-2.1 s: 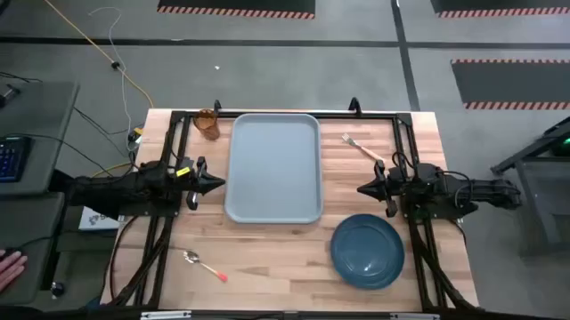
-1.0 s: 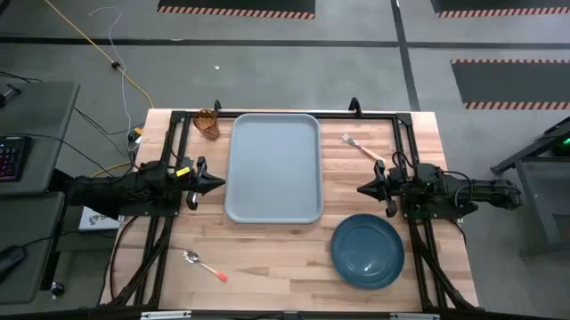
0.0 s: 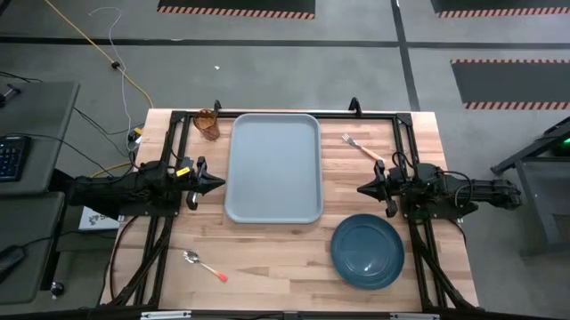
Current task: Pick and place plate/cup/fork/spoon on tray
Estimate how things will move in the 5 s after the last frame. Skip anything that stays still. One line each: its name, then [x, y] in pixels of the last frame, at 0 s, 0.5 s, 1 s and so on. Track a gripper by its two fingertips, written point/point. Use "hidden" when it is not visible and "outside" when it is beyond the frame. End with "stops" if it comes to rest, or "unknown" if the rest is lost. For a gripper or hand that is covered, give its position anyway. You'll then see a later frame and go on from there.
amber plastic cup: [207, 124] [207, 124] [207, 124] [207, 124] [207, 124] [207, 124] [207, 124] [207, 124] [199, 106] [218, 114] [237, 122]
robot's left gripper: [225, 183]/[225, 183] [225, 183]/[225, 183] [224, 180]/[224, 180] [212, 144]/[212, 144] [210, 120]/[220, 122] [209, 119]/[220, 120] [210, 126]/[221, 129] [212, 127]/[217, 129] [211, 111]/[211, 111] [250, 131]/[250, 131] [250, 132]/[250, 132]

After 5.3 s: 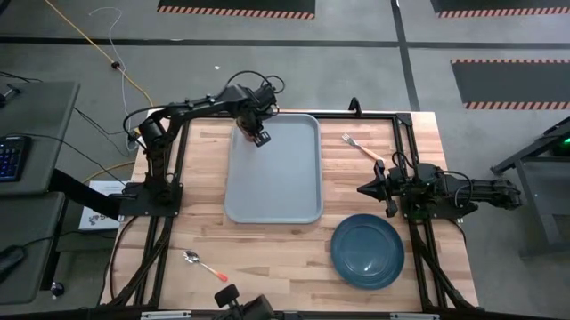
robot's left gripper: [255, 132]/[255, 132] [252, 130]/[254, 133] [252, 114]/[257, 121] [255, 106]/[260, 113] [240, 113]/[241, 121] [232, 114]/[233, 123] stops
robot's right gripper: [357, 190]/[357, 190] [357, 190]/[357, 190] [357, 190]/[357, 190] [358, 190]/[357, 190] [359, 185]/[359, 185] [403, 132]/[402, 132] [359, 130]/[359, 130] [364, 152]/[372, 150] [361, 153]/[369, 150] [364, 154]/[368, 152] [360, 143]/[360, 143]

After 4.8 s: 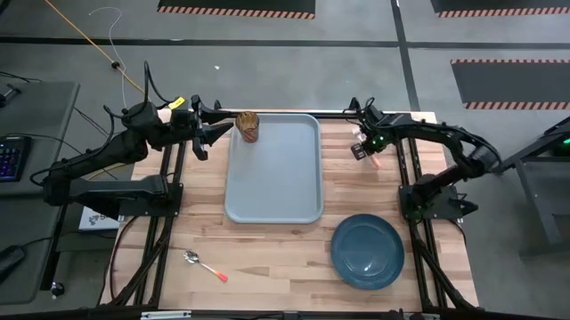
fork with peach handle: [367, 148] [339, 139] [312, 130] [298, 131] [288, 135] stops
robot's right gripper: [365, 151]/[367, 151] [340, 140]/[341, 140] [303, 136]/[304, 135] [293, 138]/[293, 137] [292, 138]/[292, 136] [290, 141]/[291, 137] [293, 138]/[294, 130] [316, 149]/[318, 142] [351, 189]/[355, 184] [371, 209]/[375, 205] [374, 217]/[379, 211]

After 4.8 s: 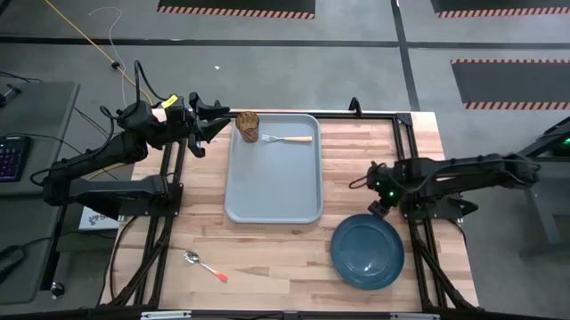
blue round plate: [367, 252] [367, 252] [367, 252] [353, 255] [308, 214] [283, 184] [279, 175] stops
robot's left gripper: [229, 109]/[230, 118] [230, 110]/[231, 120] [231, 112]/[232, 121] [231, 112]/[232, 121] [231, 112]/[232, 121] [230, 110]/[232, 119] [230, 110]/[232, 119] [230, 109]/[231, 118] [230, 109]/[231, 118] [230, 109]/[231, 118] [235, 131]/[234, 139]
robot's right gripper: [375, 216]/[380, 211] [371, 219]/[375, 213] [368, 224]/[372, 218] [372, 231]/[372, 230] [330, 213]/[330, 213] [311, 173]/[311, 173] [308, 173]/[308, 173] [308, 171]/[309, 170] [306, 170]/[311, 169] [310, 152]/[316, 151] [315, 151]/[319, 148]

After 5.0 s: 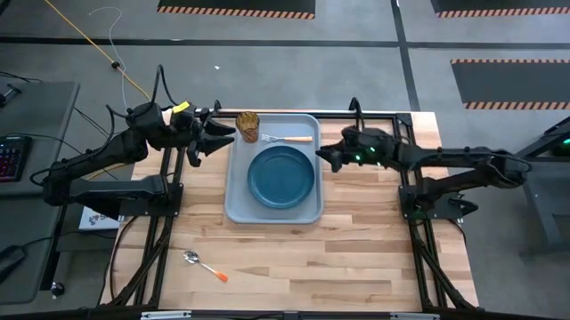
spoon with orange handle: [205, 266] [205, 266] [205, 266] [205, 266] [205, 266] [205, 266] [203, 256] [208, 221] [229, 192] [252, 178] [254, 163]
robot's left gripper: [235, 131]/[234, 139] [241, 135]/[238, 143] [220, 207]/[217, 218] [202, 247]/[197, 261] [203, 253]/[199, 267] [201, 252]/[199, 258] [198, 253]/[198, 254] [208, 223]/[208, 223] [239, 176]/[239, 176] [250, 178]/[250, 178] [246, 149]/[246, 149]
robot's right gripper: [316, 152]/[319, 149] [324, 142]/[324, 138] [320, 143]/[321, 137] [318, 148]/[320, 143] [318, 150]/[320, 145] [318, 151]/[320, 145] [318, 151]/[320, 145] [317, 154]/[318, 153] [305, 169]/[306, 169] [289, 173]/[291, 167] [292, 170]/[295, 164]

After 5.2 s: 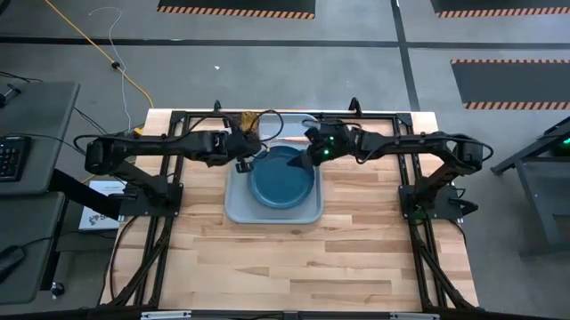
spoon with orange handle: [252, 157] [269, 145] [271, 133] [272, 131] [271, 131] [271, 129] [272, 128] [279, 116] [291, 112] [291, 116] [288, 122]
robot's left gripper: [250, 137]/[250, 137] [260, 125]/[260, 125] [263, 126]/[263, 126] [264, 127]/[264, 127] [266, 125]/[266, 125] [269, 125]/[269, 125] [268, 124]/[268, 124] [263, 118]/[265, 124] [256, 128]/[257, 134] [245, 130]/[244, 136] [245, 129]/[245, 135]
robot's right gripper: [288, 164]/[291, 163] [288, 138]/[288, 144] [289, 133]/[289, 138] [289, 134]/[289, 136] [289, 133]/[289, 135] [289, 132]/[289, 134] [290, 134]/[290, 134] [294, 123]/[294, 123] [304, 115]/[304, 115] [303, 125]/[303, 125] [297, 126]/[297, 126]

